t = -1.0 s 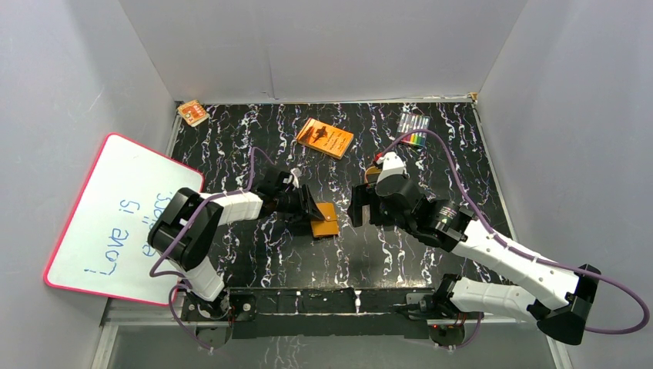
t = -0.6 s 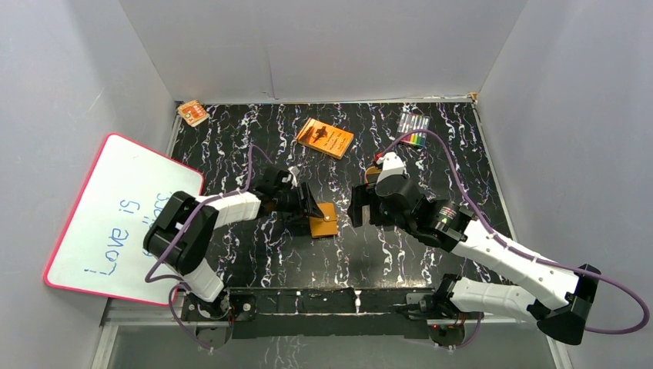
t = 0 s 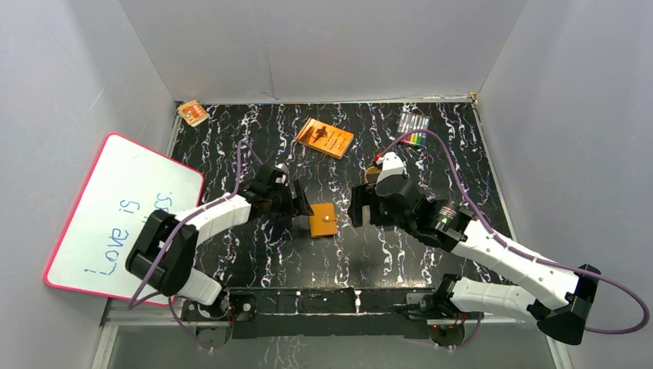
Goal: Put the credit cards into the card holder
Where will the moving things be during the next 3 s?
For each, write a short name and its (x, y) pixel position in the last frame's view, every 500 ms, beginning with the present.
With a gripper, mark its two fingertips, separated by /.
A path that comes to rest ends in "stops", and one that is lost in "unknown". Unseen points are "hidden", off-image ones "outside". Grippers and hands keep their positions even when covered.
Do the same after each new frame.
robot's left gripper: (292, 220)/(313, 213) (301, 227)/(321, 223) (305, 223)/(325, 219) (272, 195)/(299, 185) (247, 160)/(277, 154) (257, 149)/(288, 139) (235, 123)/(268, 114)
robot's right gripper: (350, 210)/(378, 204) (348, 212)/(376, 205) (348, 212)/(376, 205) (354, 190)/(385, 190) (341, 101)/(379, 94) (366, 95)/(407, 89) (406, 123)/(445, 120)

